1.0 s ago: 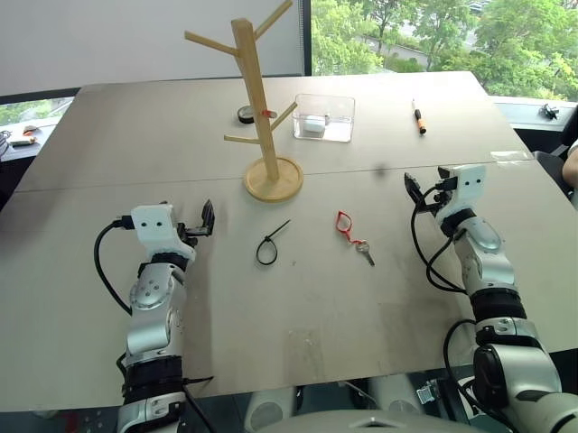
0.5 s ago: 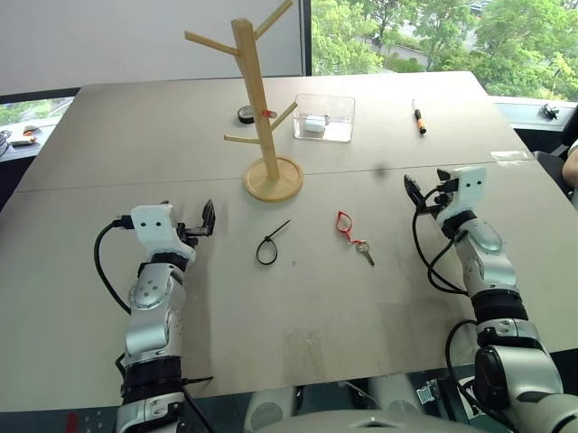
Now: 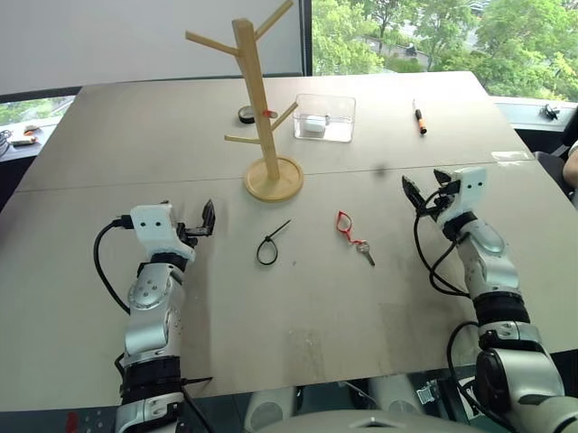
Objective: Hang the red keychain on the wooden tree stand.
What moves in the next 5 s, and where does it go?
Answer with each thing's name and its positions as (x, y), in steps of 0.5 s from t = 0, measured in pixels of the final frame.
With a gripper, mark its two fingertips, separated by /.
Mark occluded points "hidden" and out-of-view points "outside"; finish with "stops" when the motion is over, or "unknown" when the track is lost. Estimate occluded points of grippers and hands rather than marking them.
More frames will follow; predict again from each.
black zip tie loop: (270, 245) (274, 244) (275, 244) (276, 247) (279, 248) (273, 243) (257, 232) (166, 210) (29, 242) hidden (38, 263)
left gripper: (165, 200)/(210, 199) (193, 193)/(239, 194) (223, 219)/(267, 223) (236, 235)/(272, 242) (248, 247)/(276, 256) (254, 244)/(268, 249) (244, 234)/(250, 236) (152, 210)/(158, 211) (9, 240)/(23, 236) (37, 246)/(80, 234) (171, 244)/(211, 259)
right gripper: (402, 175)/(433, 169) (387, 306)/(389, 262) (383, 293)/(388, 251) (381, 291)/(387, 249) (379, 286)/(387, 244) (378, 283)/(387, 242) (378, 280)/(388, 239) (379, 275)/(389, 235) (378, 270)/(389, 231) (373, 262)/(386, 224) (345, 230)/(372, 198)

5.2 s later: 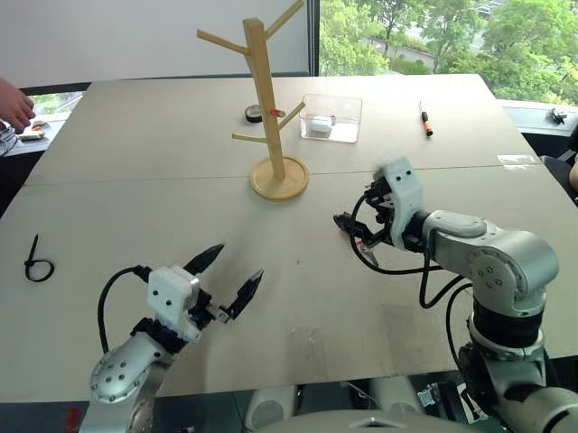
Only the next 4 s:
black zip tie loop: (38, 263) (29, 270) stops
red keychain with key: (359, 238) (354, 238) (349, 237) (344, 235) (303, 157) (281, 128) (272, 122) (274, 136) (264, 141)
left gripper: (224, 244)/(263, 269) (244, 281)/(279, 314) (255, 291)/(288, 327) (256, 285)/(290, 319) (244, 201)/(287, 222) (238, 162)/(285, 177) (236, 146)/(285, 157) (236, 143)/(286, 151) (232, 138)/(283, 146)
right gripper: (333, 217)/(367, 188) (332, 236)/(363, 216) (334, 241)/(354, 229) (338, 235)/(342, 231) (307, 162)/(310, 157) (286, 132)/(290, 127) (278, 127)/(281, 121) (277, 138)/(286, 128) (265, 136)/(299, 105)

